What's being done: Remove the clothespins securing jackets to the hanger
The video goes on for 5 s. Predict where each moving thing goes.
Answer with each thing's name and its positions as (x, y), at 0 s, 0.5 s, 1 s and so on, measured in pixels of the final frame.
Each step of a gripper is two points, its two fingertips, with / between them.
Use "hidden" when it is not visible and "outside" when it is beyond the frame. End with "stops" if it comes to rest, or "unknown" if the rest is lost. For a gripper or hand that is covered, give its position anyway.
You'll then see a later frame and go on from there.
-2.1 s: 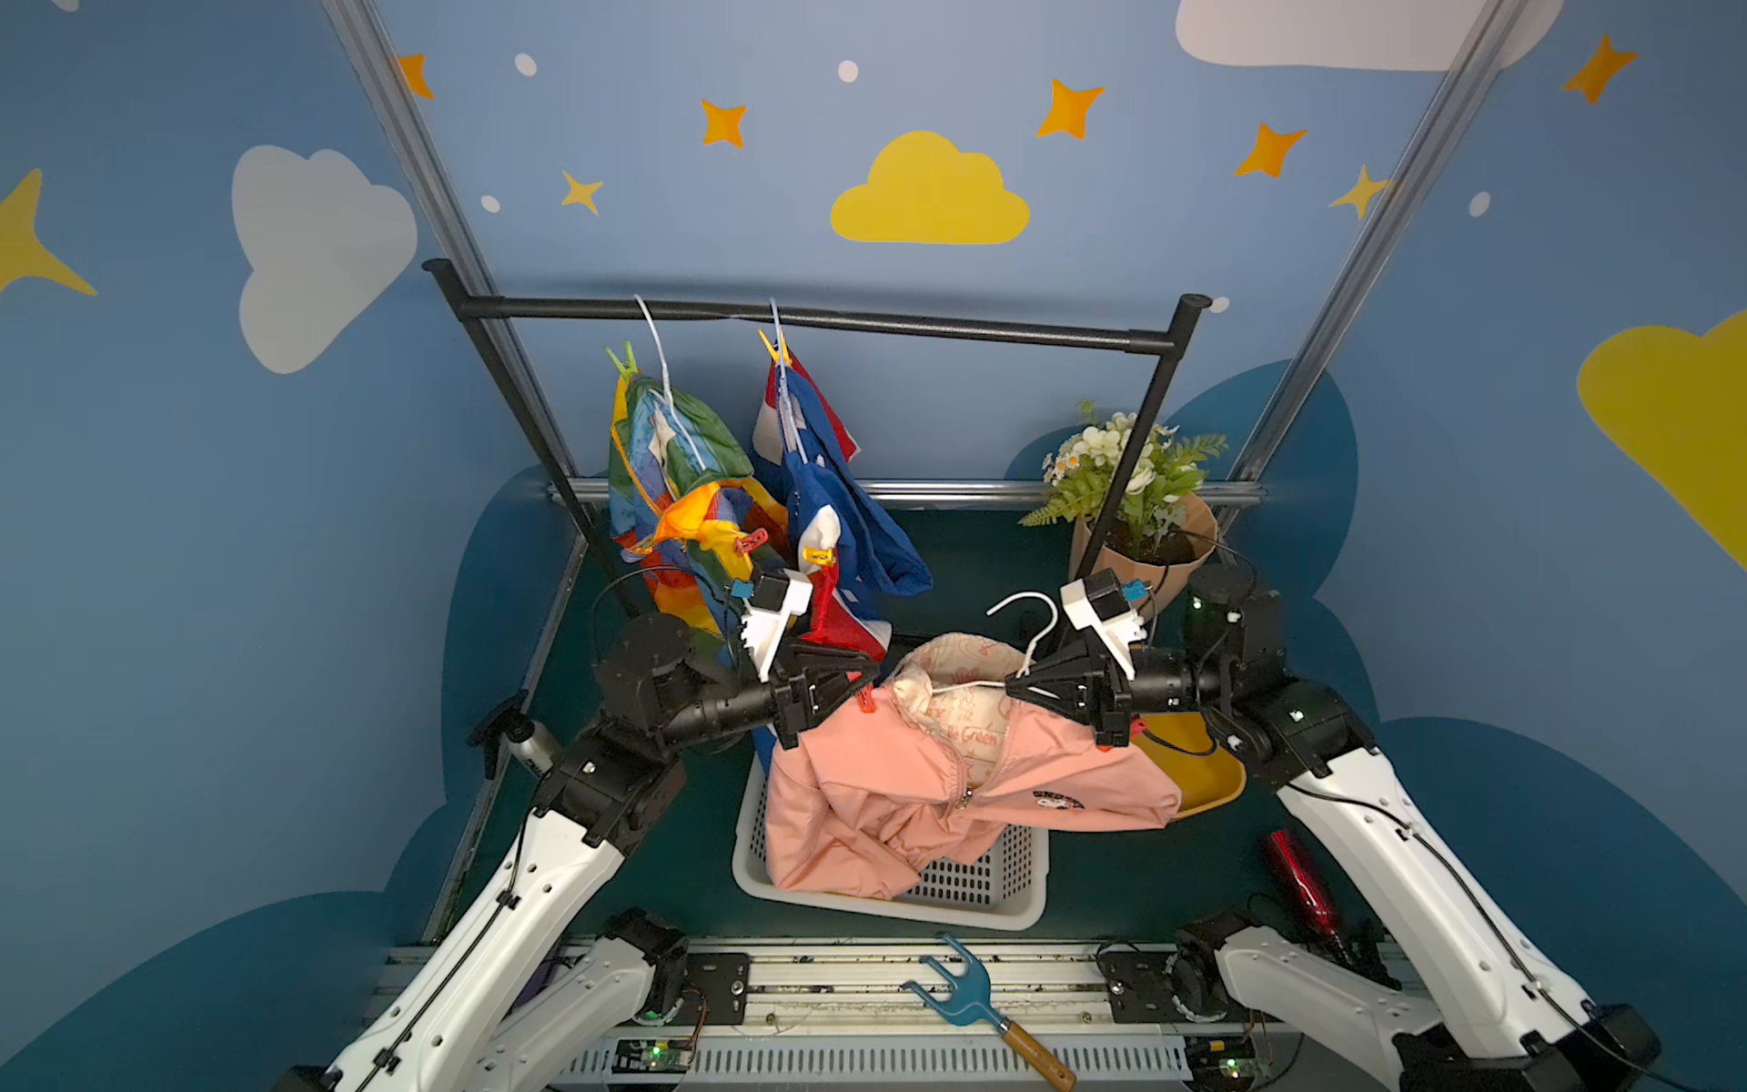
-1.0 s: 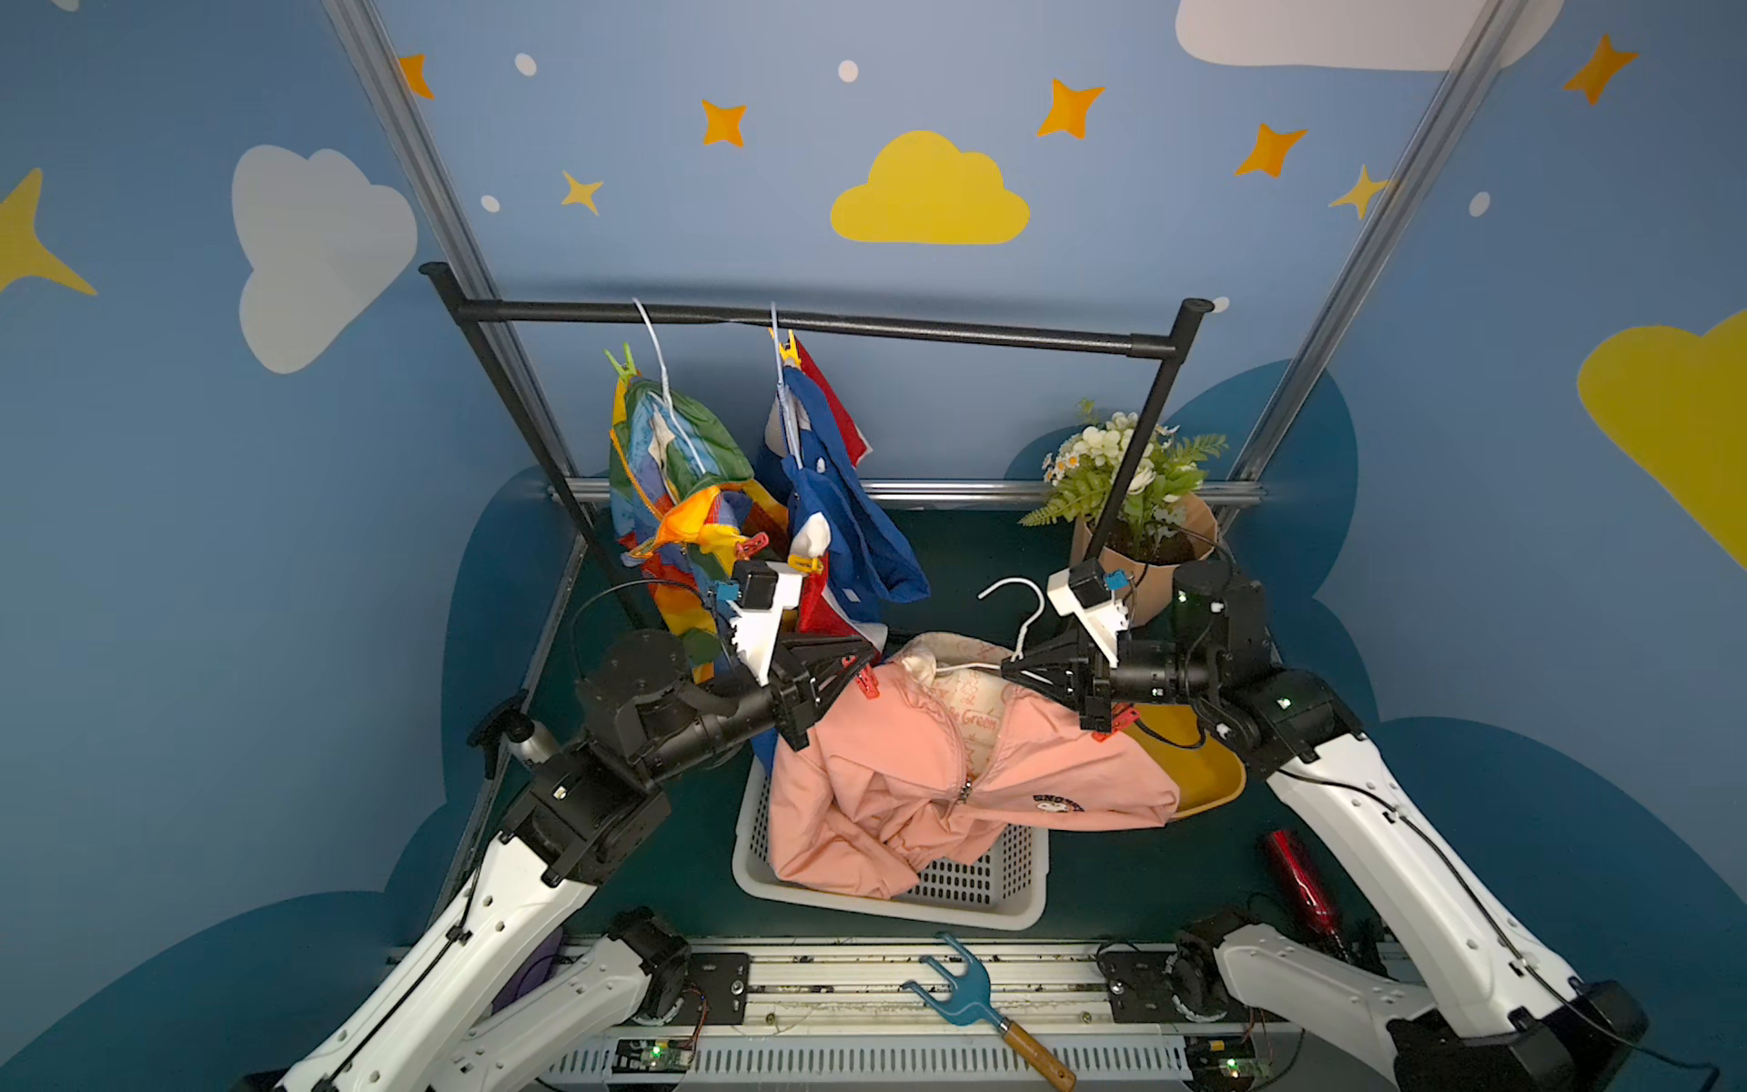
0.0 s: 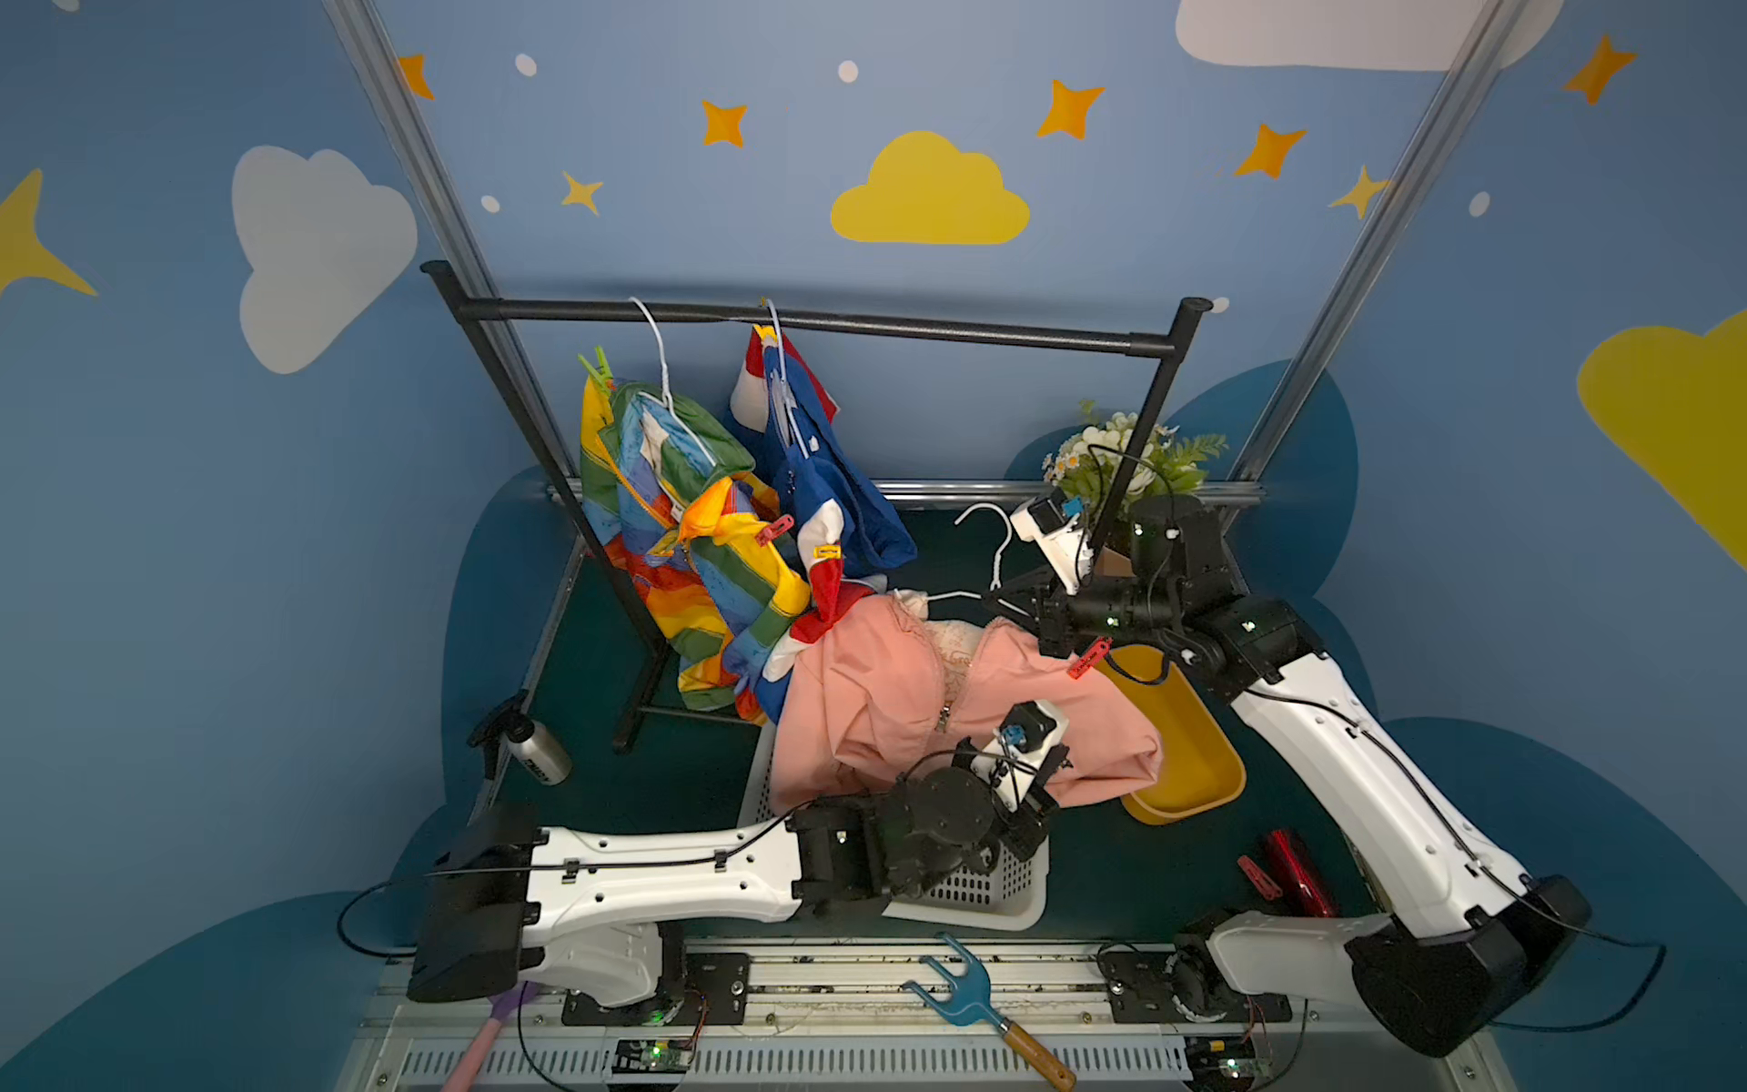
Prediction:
pink jacket: (947, 726) (952, 724) (957, 754) (943, 764) (937, 762) (936, 762) (936, 762) (931, 762) (929, 762) stops
white wire hanger: (983, 606) (994, 606) (1003, 628) (989, 651) (983, 655) (983, 657) (983, 658) (977, 647) (969, 647) (959, 641) (944, 624)
bright red clothespin: (1086, 658) (1098, 667) (1111, 686) (1109, 699) (1108, 697) (1106, 696) (1106, 693) (1097, 685) (1078, 671) (1054, 646) (1026, 605)
robot's left gripper: (1064, 751)/(1065, 752) (1066, 753)/(1108, 796) (974, 669)/(1045, 728) (925, 580)/(978, 635) (934, 624)/(965, 675) (962, 641)/(974, 665) (970, 657)/(970, 658) (961, 645)/(967, 657) (964, 651)/(964, 652) (940, 638)/(940, 639) (923, 615)/(923, 615)
robot's right gripper: (987, 597)/(987, 596) (999, 599)/(1000, 598) (1005, 625)/(1005, 624) (985, 649)/(985, 648) (981, 653)/(981, 652) (977, 657)/(977, 656) (979, 656)/(979, 655) (970, 647)/(970, 646) (972, 649)/(972, 644) (1028, 606)/(1055, 567) (1161, 690)/(1212, 698)

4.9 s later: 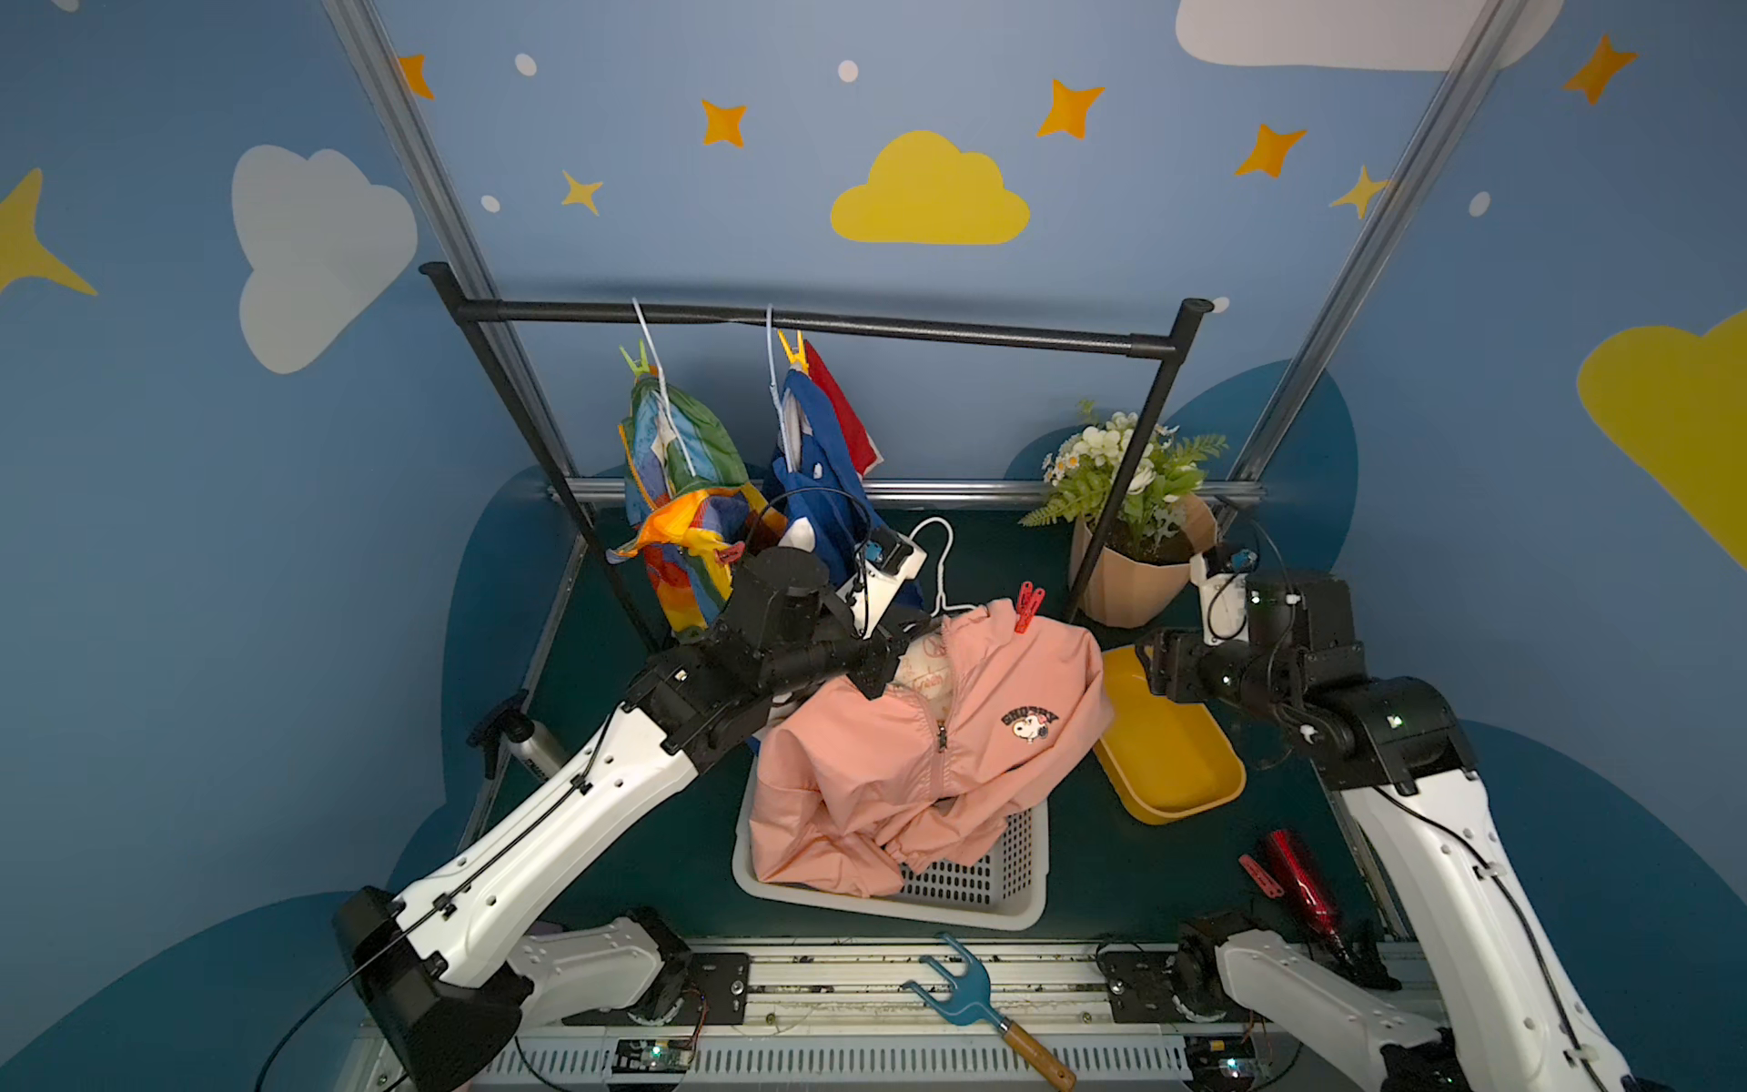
pale red clothespin: (1258, 876) (1258, 876) hidden hidden hidden hidden hidden (1237, 875) (1224, 870) (1213, 868) (1189, 864)
robot's right gripper: (1138, 647)/(1193, 647) (1207, 772)/(1251, 789) (1208, 837)/(1254, 874) (1209, 835)/(1252, 891) (1208, 836)/(1242, 898) (1230, 836)/(1255, 904) (1245, 827)/(1264, 898) (1233, 824)/(1249, 886) (1231, 832)/(1243, 872) (1229, 851)/(1234, 869) (1184, 847)/(1190, 857)

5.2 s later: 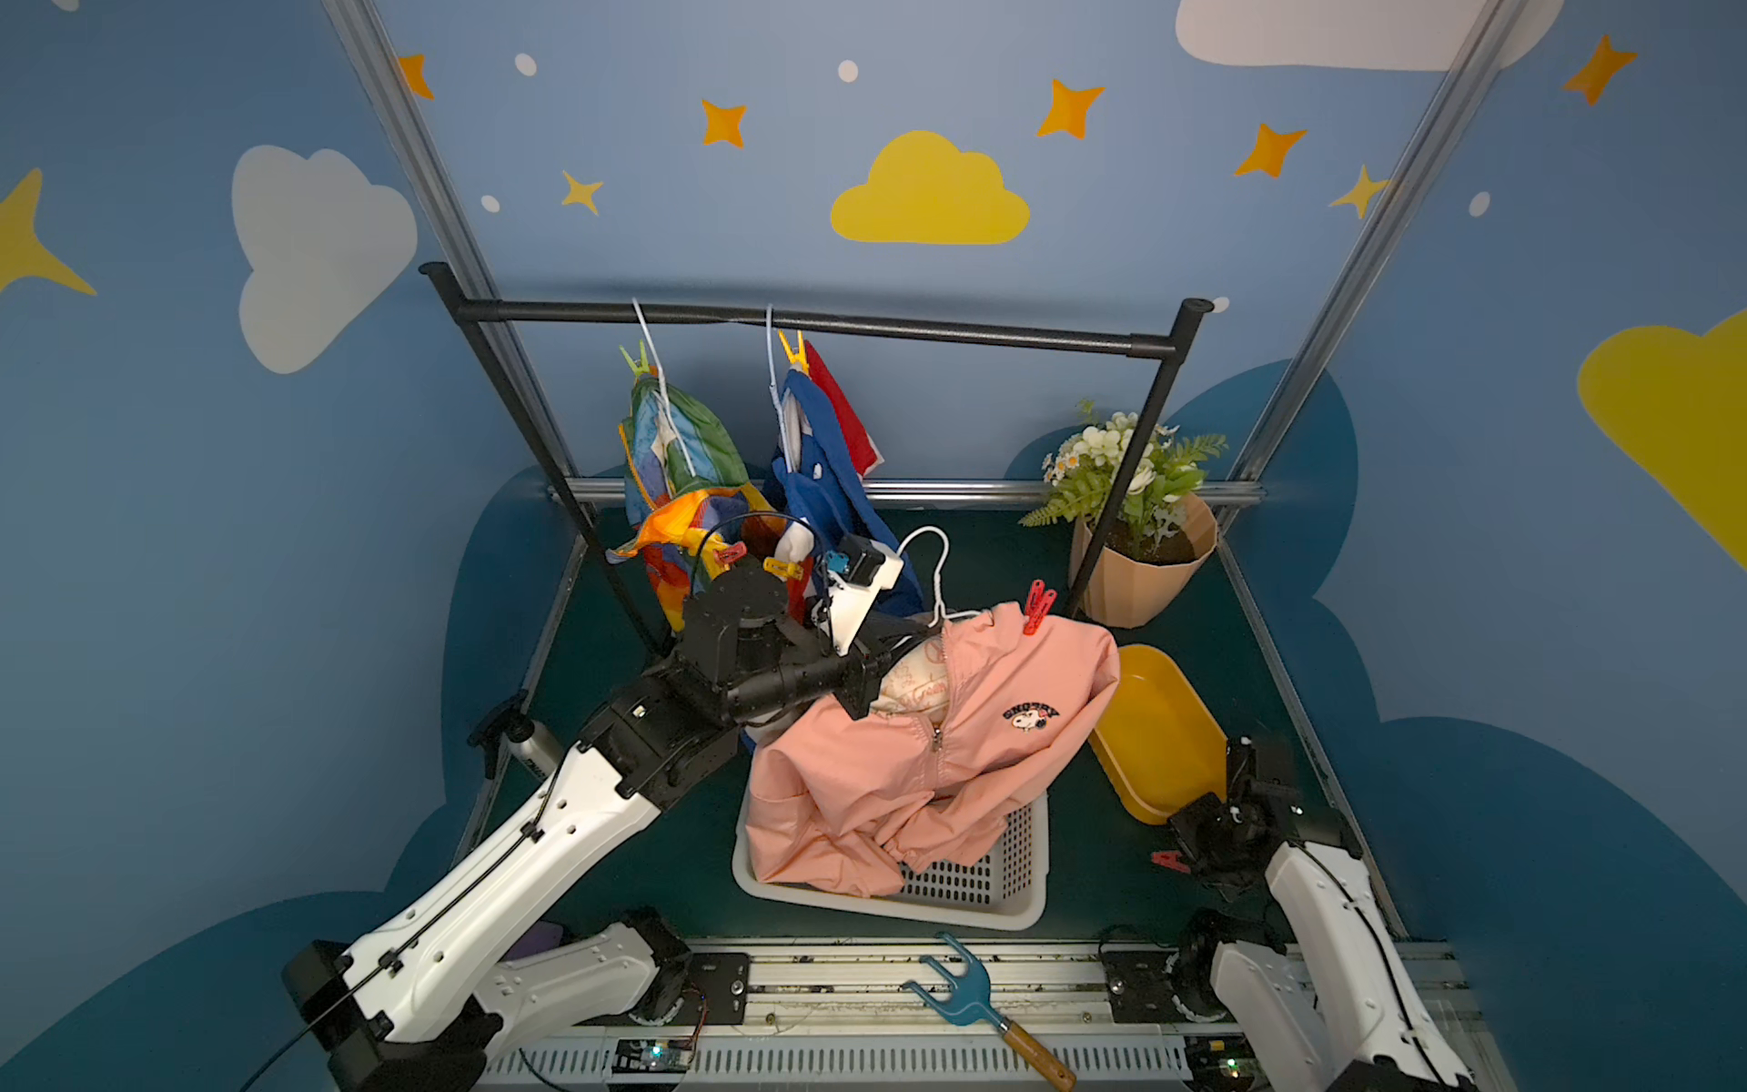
pale red clothespin: (1174, 863) (1174, 863) (1166, 863) hidden hidden hidden (1146, 767) stops
robot's right gripper: (1182, 845)/(1193, 862) (1172, 846)/(1203, 885) (1157, 859)/(1171, 872) (1165, 860)/(1174, 868) (1210, 810)/(1219, 819) (1163, 752)/(1174, 758) (1144, 719)/(1198, 748) (1093, 634)/(1135, 634) (1073, 602)/(1088, 589) (1042, 613)/(1048, 595) (1021, 618)/(1024, 599)

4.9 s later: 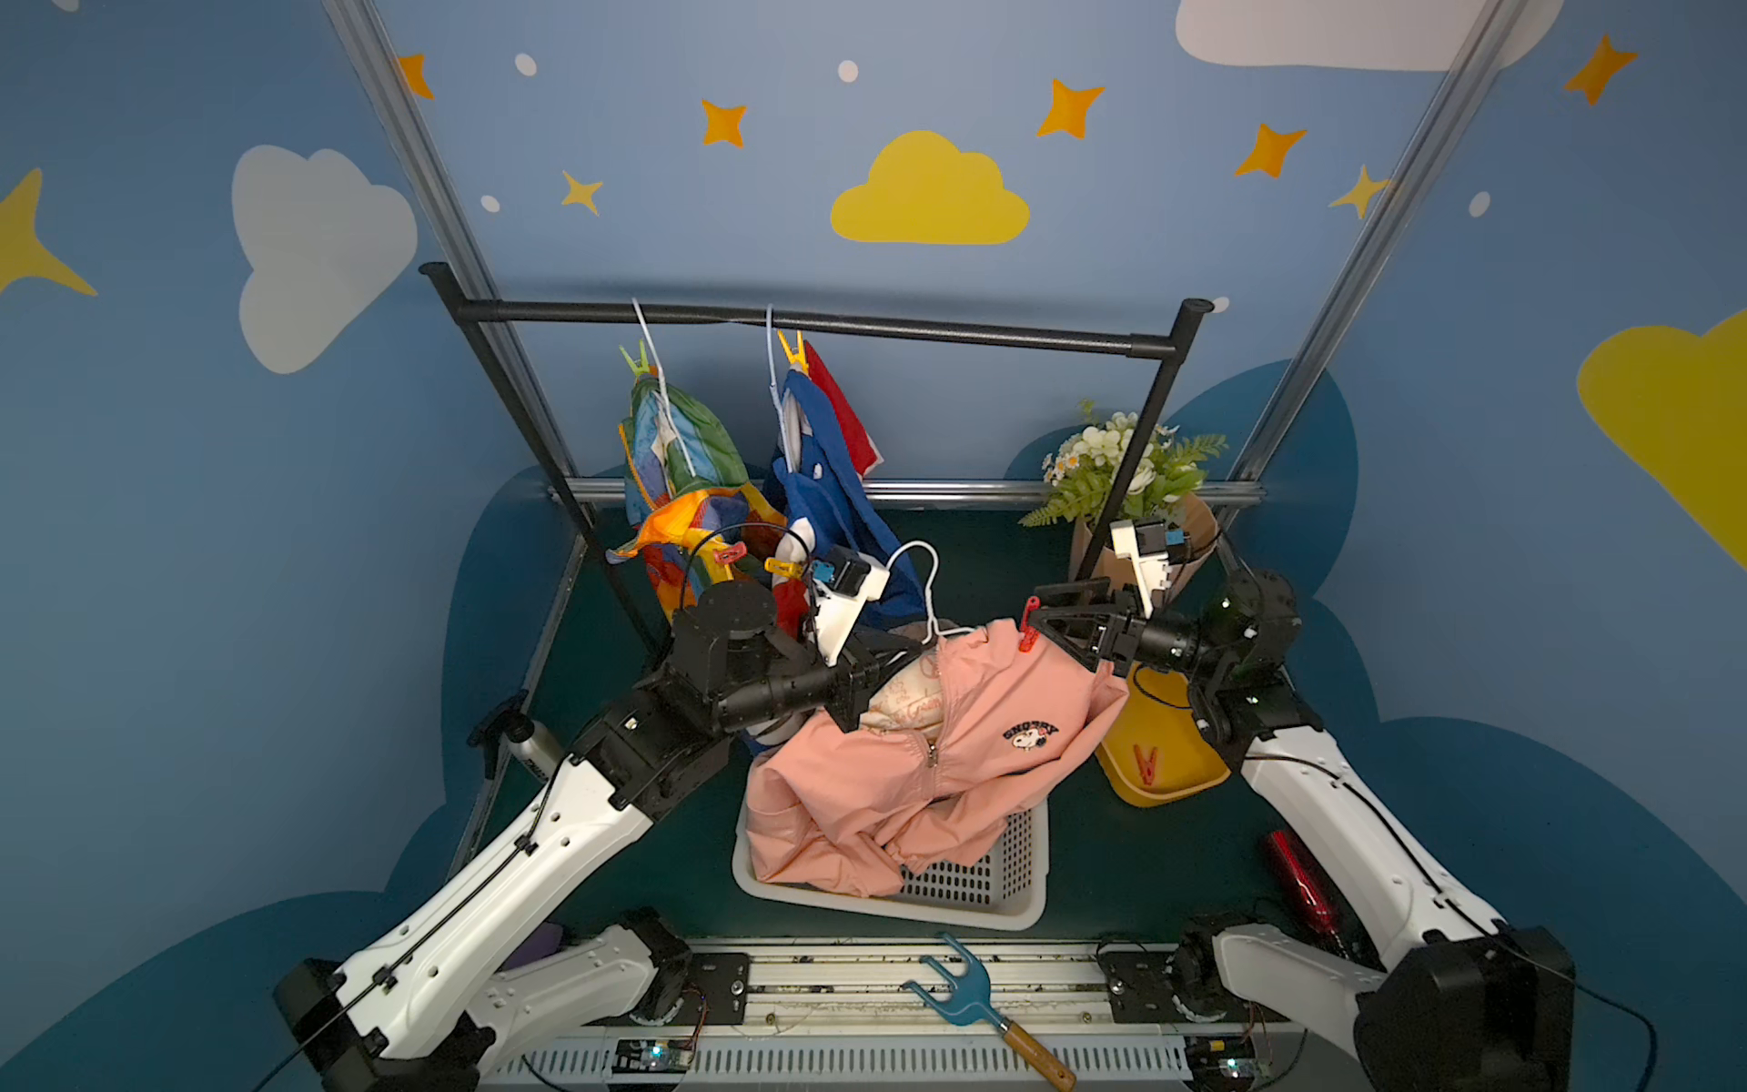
bright red clothespin: (1029, 625) (1034, 629) (1038, 630) (1039, 627) (1036, 622) (1035, 621) (1035, 623) (1035, 625) (1037, 618) (1055, 624) (1091, 663)
robot's right gripper: (1030, 616)/(1034, 595) (1015, 612)/(1015, 597) (1014, 607)/(1015, 597) (1021, 602)/(1023, 590) (1036, 609)/(1036, 596) (1036, 599)/(1035, 592) (1029, 608)/(1026, 598) (1028, 612)/(1026, 608) (1029, 594)/(1030, 592) (1054, 577)/(1056, 577) (1134, 581)/(1136, 581)

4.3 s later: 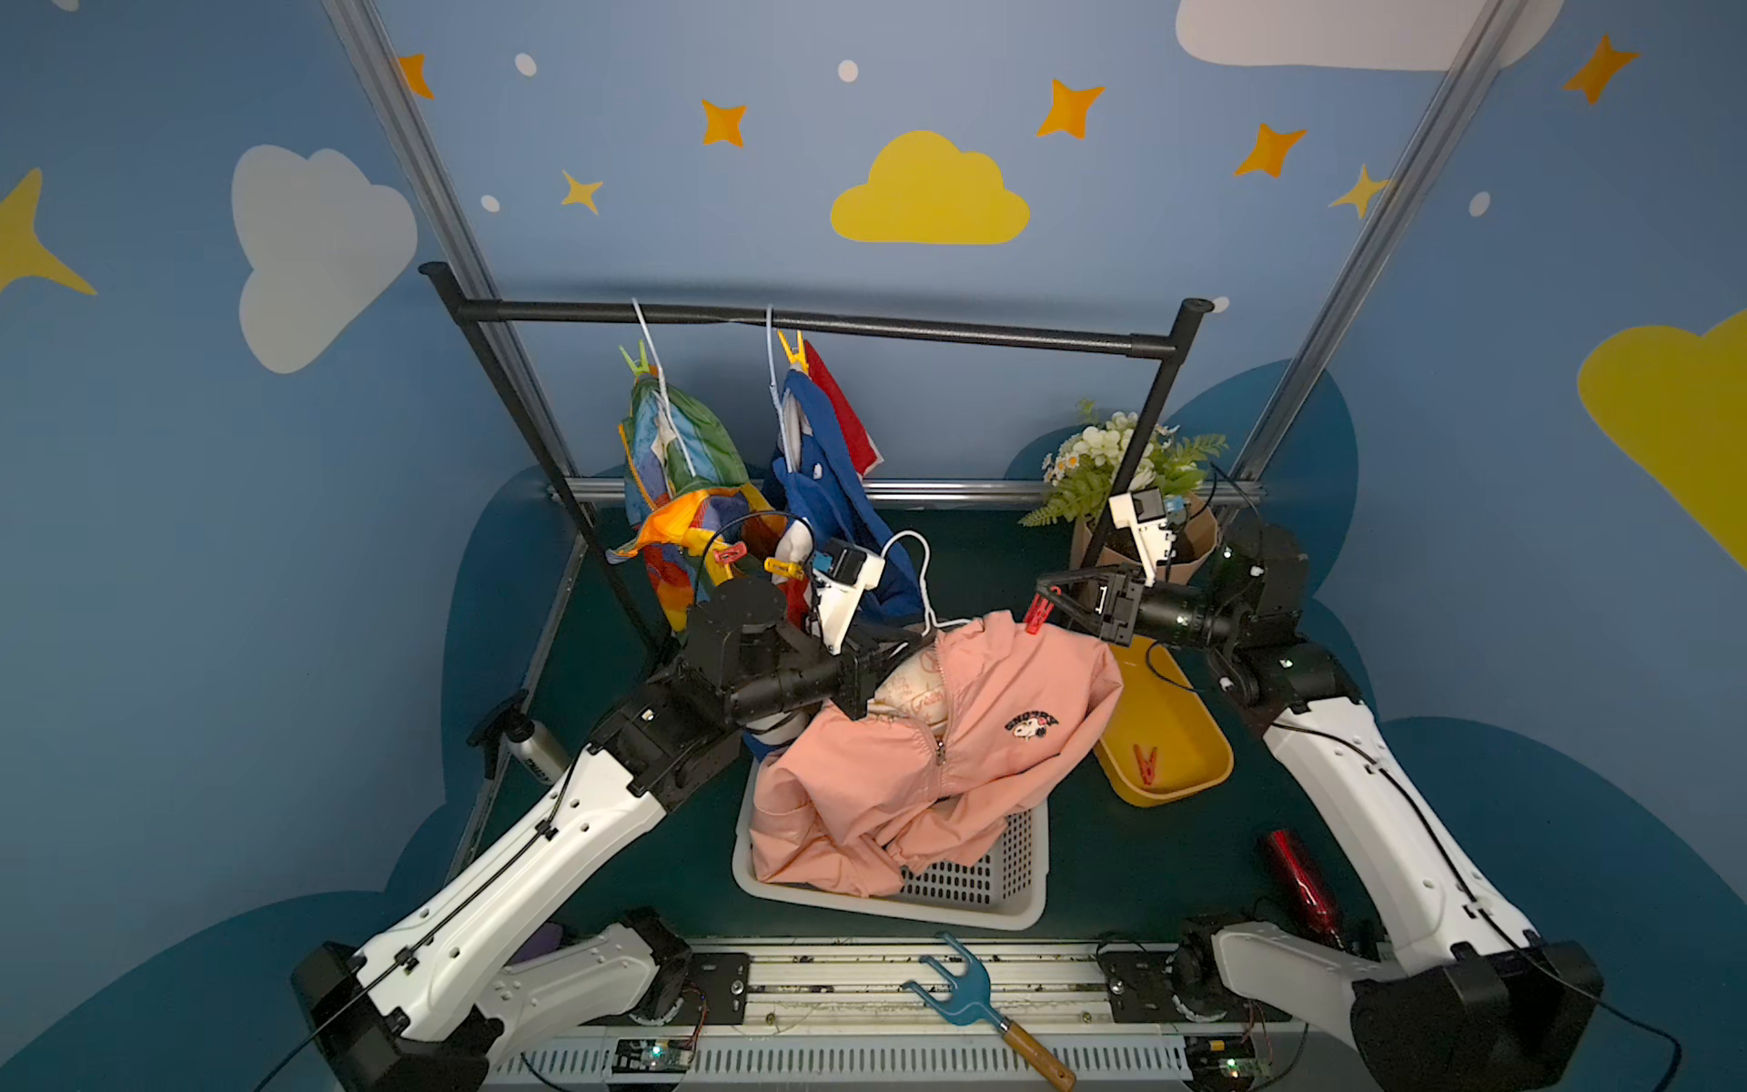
white wire hanger: (934, 636) (931, 637) (929, 638) (928, 639) (930, 640) (934, 645) (941, 657) (958, 674) (966, 673) (974, 672) (983, 672)
bright red clothespin: (1040, 609) (1077, 648) (1114, 686) (1131, 719) (1115, 726) (1114, 729) (1114, 729) hidden hidden hidden hidden
robot's left gripper: (917, 639)/(917, 639) (914, 638)/(914, 639) (911, 638)/(912, 638) (912, 639)/(913, 639) (914, 640)/(914, 640) (918, 646)/(918, 647) (919, 655)/(919, 655) (937, 673)/(937, 673) (952, 668)/(953, 669) (961, 671)/(961, 672) (949, 643)/(968, 672)
robot's right gripper: (1039, 584)/(1041, 582) (1086, 580)/(1088, 580) (1143, 618)/(1145, 618) (1129, 702)/(1131, 702) (1123, 688)/(1170, 698) (1125, 626)/(1169, 620) (1043, 631)/(1074, 603) (990, 628)/(997, 601) (975, 662)/(975, 634) (966, 667)/(965, 656) (977, 664)/(977, 662)

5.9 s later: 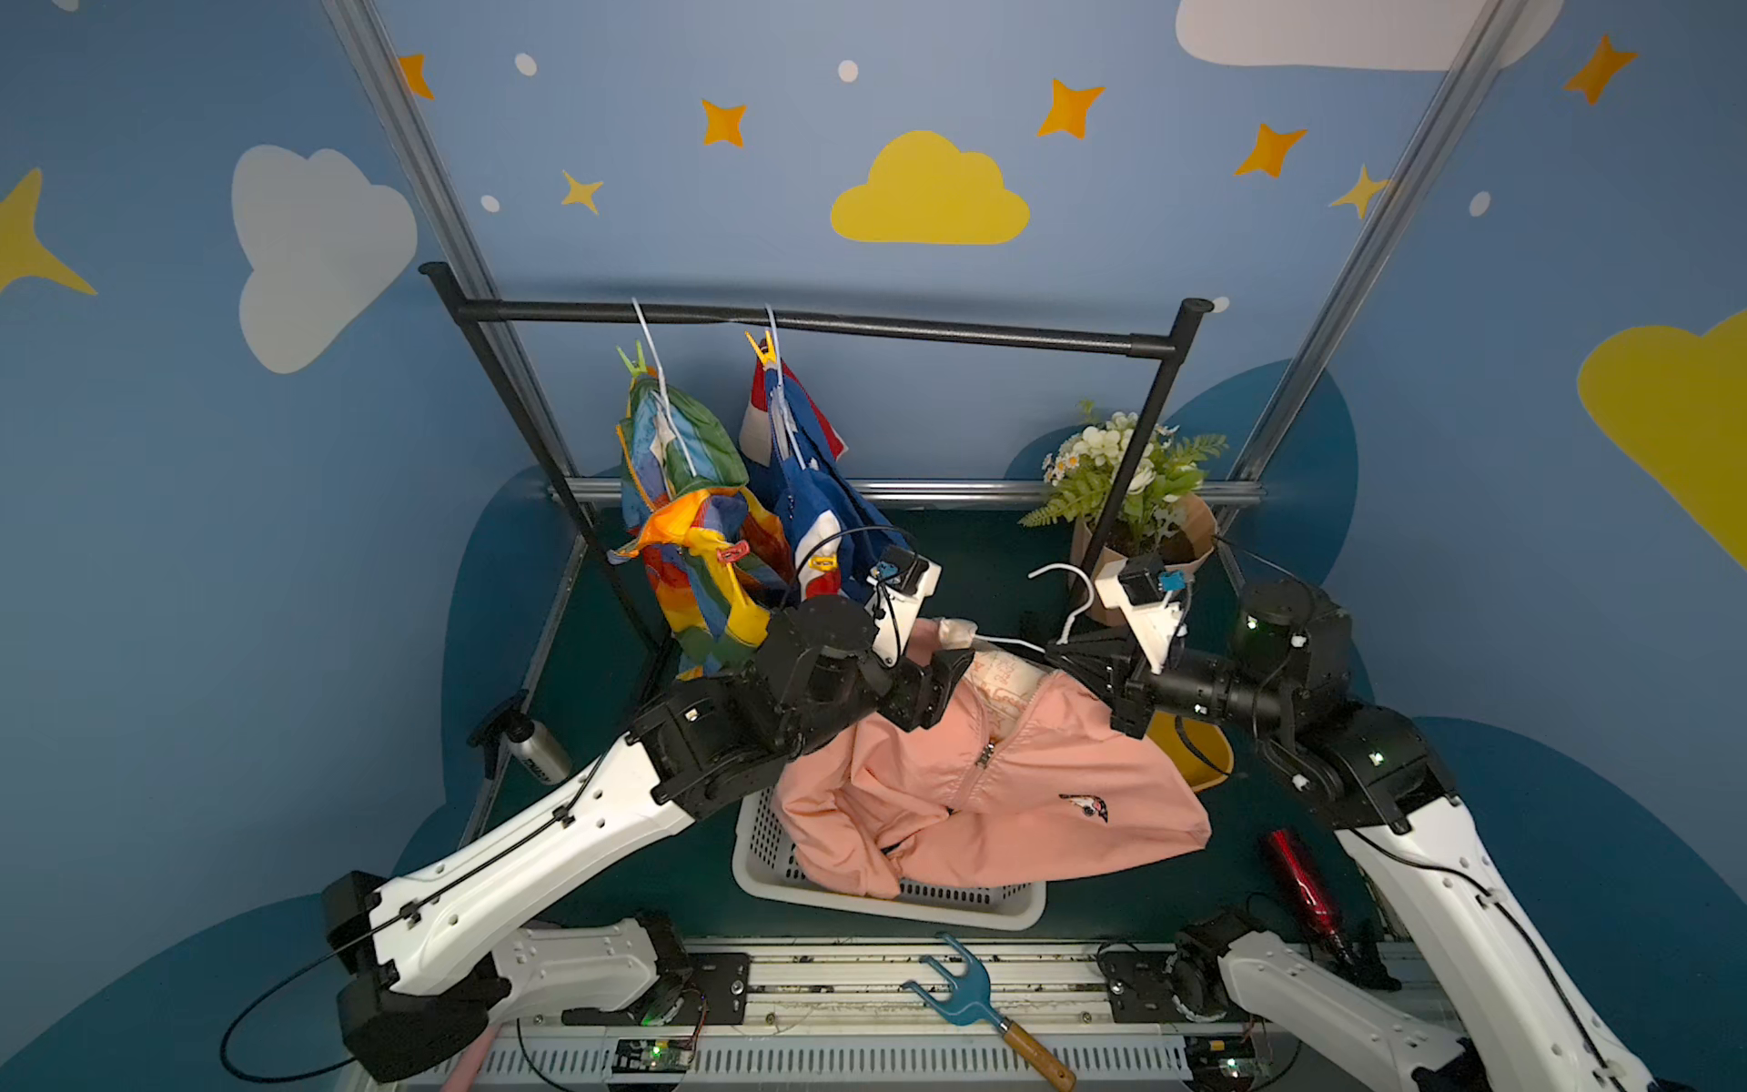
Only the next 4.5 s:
white wire hanger: (1048, 661) (1051, 658) (1051, 672) (1068, 696) (1077, 686) (1048, 595) (1036, 552) (1053, 510) (1056, 473) (1056, 450)
robot's left gripper: (914, 621)/(969, 654) (931, 647)/(983, 662) (949, 636)/(957, 637) (919, 623)/(920, 623) (884, 611)/(885, 611) (948, 672)/(948, 672) (942, 688)/(943, 688) (918, 688)/(918, 689) stops
robot's right gripper: (1049, 650)/(1050, 648) (1053, 645)/(1054, 644) (1054, 663)/(1055, 662) (1085, 687)/(1086, 685) (1114, 697)/(1115, 695) (1075, 577)/(1076, 576) (1066, 496)/(1068, 495) (1049, 465)/(1051, 464) (1071, 435)/(1073, 434) (1063, 409)/(1064, 409)

